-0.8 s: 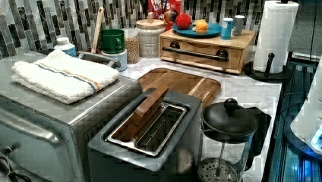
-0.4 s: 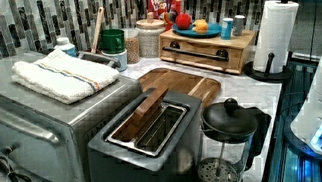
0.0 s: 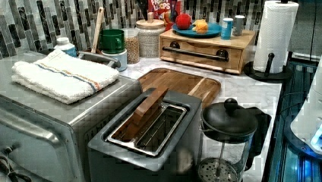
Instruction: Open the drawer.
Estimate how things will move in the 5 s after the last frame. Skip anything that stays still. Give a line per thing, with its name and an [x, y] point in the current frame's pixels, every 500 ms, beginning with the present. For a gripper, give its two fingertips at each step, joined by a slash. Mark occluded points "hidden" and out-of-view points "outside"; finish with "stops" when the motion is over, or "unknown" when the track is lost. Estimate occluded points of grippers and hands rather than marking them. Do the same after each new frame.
black robot gripper: [146, 21]/[173, 19] [157, 26]/[178, 22] [167, 31]/[183, 24] [175, 33]/[188, 26] [170, 36]/[182, 28] [177, 53]/[188, 45] [179, 57]/[190, 50] [178, 59]/[189, 52] [176, 60]/[188, 52] [175, 62]/[187, 52] [174, 62]/[187, 52]

